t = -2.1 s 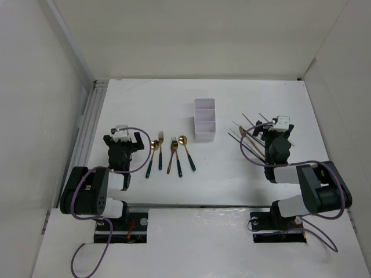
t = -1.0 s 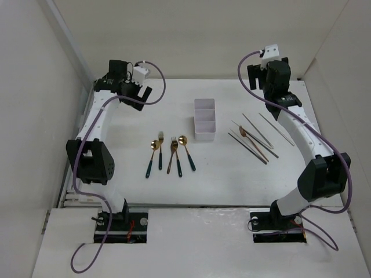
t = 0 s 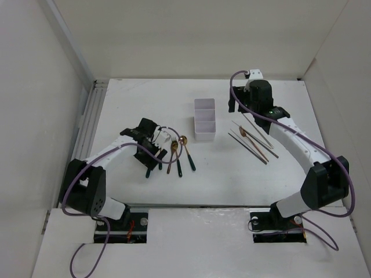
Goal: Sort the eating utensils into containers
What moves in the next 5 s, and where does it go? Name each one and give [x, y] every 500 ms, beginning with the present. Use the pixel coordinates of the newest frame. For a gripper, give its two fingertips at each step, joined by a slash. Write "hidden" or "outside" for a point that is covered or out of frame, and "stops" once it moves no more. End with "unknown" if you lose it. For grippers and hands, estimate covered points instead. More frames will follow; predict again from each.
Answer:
gold spoon with green handle: [152, 159] [150, 157] [147, 154] [147, 108] [190, 76] [202, 79] [203, 87] hidden hidden hidden [209, 107]
gold fork with green handle: [161, 150] [164, 151] [169, 152] stops
robot's left gripper: [141, 158]/[153, 168] [146, 161]/[151, 165] [144, 159]/[146, 160] [144, 115]/[147, 116] [190, 75]/[193, 76] [200, 85]/[203, 86] [201, 90]/[203, 91] [198, 95]/[208, 98] [186, 82]/[198, 85] [131, 104]/[145, 101] [117, 122]/[134, 118]
robot's right gripper: [229, 102]/[248, 101] [231, 101]/[249, 100] [232, 97]/[251, 96] [234, 92]/[253, 91] [230, 90]/[246, 88] [232, 90]/[248, 89] [232, 91]/[247, 90] [231, 94]/[246, 92] [223, 101]/[240, 97] [192, 141]/[204, 131] [184, 164]/[192, 158]

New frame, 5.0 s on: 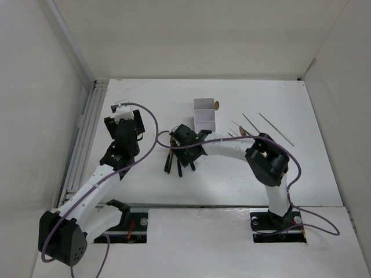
gold fork with green handle: [177, 157] [179, 161] [179, 168] stops
gold spoon with green handle: [187, 153] [186, 150] [186, 119] [206, 83] [210, 82] hidden hidden hidden hidden [208, 108] [208, 108]
robot's left gripper: [117, 122]/[134, 118] [117, 122]/[134, 118] [120, 120]/[138, 117] [122, 113]/[139, 110] [127, 109]/[144, 107] [126, 109]/[143, 106] [126, 109]/[143, 107] [129, 111]/[144, 110] [153, 125]/[164, 131] [161, 149]/[168, 157] [164, 147]/[172, 156]
robot's right gripper: [184, 164]/[192, 158] [190, 158]/[191, 158] [185, 119]/[186, 119] [205, 92]/[206, 91] [208, 88]/[209, 87] [207, 94]/[208, 94] [205, 98]/[208, 98] [199, 101]/[208, 100] [197, 101]/[216, 97] [206, 104]/[227, 101] [213, 104]/[234, 102]

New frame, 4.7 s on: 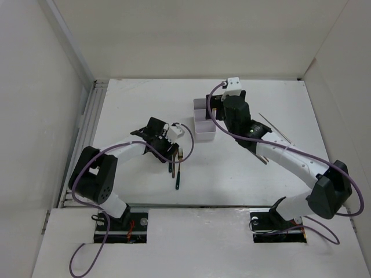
gold fork with green handle: [170, 153] [170, 153] [166, 151] [160, 147] [157, 144] [175, 115] [193, 96] [203, 100] [205, 101] [206, 109] [206, 109]
robot's left gripper: [162, 150]/[169, 159] [165, 149]/[172, 157] [162, 148]/[167, 154] [150, 147]/[156, 152] [151, 148]/[152, 149] [154, 112]/[156, 114] [194, 103]/[196, 104] [203, 101]/[205, 102] [202, 105]/[204, 107] [196, 104]/[208, 113] [175, 86]/[191, 94]
robot's right gripper: [208, 104]/[229, 101] [216, 105]/[238, 104] [220, 106]/[242, 105] [221, 106]/[243, 104] [222, 105]/[244, 104] [231, 98]/[251, 98] [235, 98]/[254, 98] [239, 100]/[259, 100] [242, 100]/[262, 101] [238, 102]/[258, 102] [221, 92]/[242, 87]

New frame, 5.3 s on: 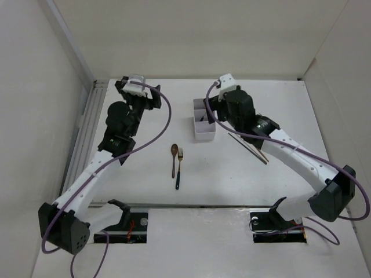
gold fork with green handle: [179, 169] [178, 169] [176, 170] [175, 170] [175, 170] [176, 170] [182, 173] [184, 173] [190, 134] [197, 92] [195, 93]
robot's left gripper: [138, 81]/[159, 85] [97, 124]/[121, 119] [88, 130]/[111, 122] [89, 131]/[112, 123] [91, 133]/[114, 125] [91, 134]/[114, 126] [90, 135]/[113, 126] [90, 134]/[113, 125] [101, 128]/[124, 123] [120, 107]/[140, 107] [127, 95]/[147, 96]
robot's right gripper: [207, 109]/[226, 101] [179, 161]/[189, 159] [179, 174]/[188, 172] [180, 170]/[188, 169] [172, 171]/[181, 170] [172, 174]/[180, 172] [183, 177]/[187, 176] [187, 178]/[187, 178] [188, 158]/[188, 158] [200, 90]/[200, 90] [195, 99]/[195, 99]

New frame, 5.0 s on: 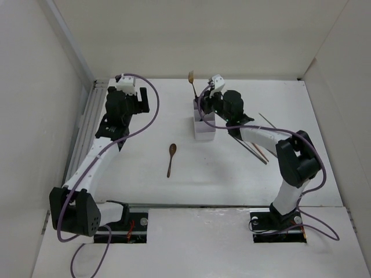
brown wooden spoon: [171, 160] [171, 160] [171, 160] [171, 160] [171, 160] [171, 160] [169, 158] [159, 149] [176, 111] [196, 78] [200, 88]
gold fork with green handle: [195, 93] [195, 97] [196, 102] [196, 106] [195, 109] [194, 112] stops
robot's left gripper: [126, 96]/[146, 97] [127, 91]/[147, 93] [124, 89]/[144, 91] [126, 91]/[146, 93] [157, 118]/[169, 128] [170, 146]/[180, 159] [167, 156]/[174, 164] [164, 153]/[165, 154] [158, 88]/[160, 88] [201, 74]/[202, 75] [209, 86]/[211, 87]
robot's right gripper: [196, 98]/[196, 98] [195, 104]/[195, 104] [198, 107]/[198, 107] [196, 115]/[203, 113] [196, 114]/[207, 111] [217, 102]/[237, 101] [229, 106]/[249, 106] [231, 105]/[252, 106] [228, 87]/[247, 86] [236, 86]/[254, 85] [252, 83]/[270, 83]

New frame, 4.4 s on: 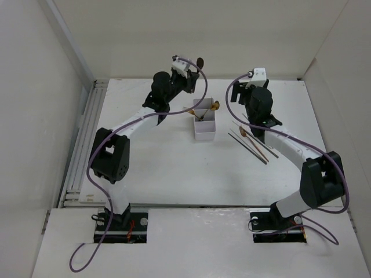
brown wooden spoon: [195, 75] [199, 85] [203, 95] [206, 104] [208, 105] [208, 105] [208, 105] [208, 105] hidden hidden hidden
copper fork: [253, 144] [253, 144] [253, 144] [253, 144] [253, 144] [253, 144] [253, 144] [250, 144] [239, 127] [219, 107] [204, 95]
robot's left gripper: [197, 73]/[198, 74] [208, 85]/[209, 86] [206, 84]/[207, 85] [199, 86]/[210, 91] [181, 78]/[195, 83] [164, 86]/[180, 90] [161, 87]/[176, 90] [155, 87]/[170, 89] [136, 95]/[153, 97] [135, 107]/[151, 108] [134, 109]/[150, 110]
robot's right gripper: [234, 87]/[252, 85] [249, 84]/[267, 84] [254, 83]/[272, 83] [255, 87]/[277, 86] [254, 119]/[262, 117] [245, 140]/[249, 138] [247, 140]/[250, 140] [248, 139]/[248, 139] [244, 94]/[244, 94] [204, 94]/[204, 94] [205, 90]/[205, 90]

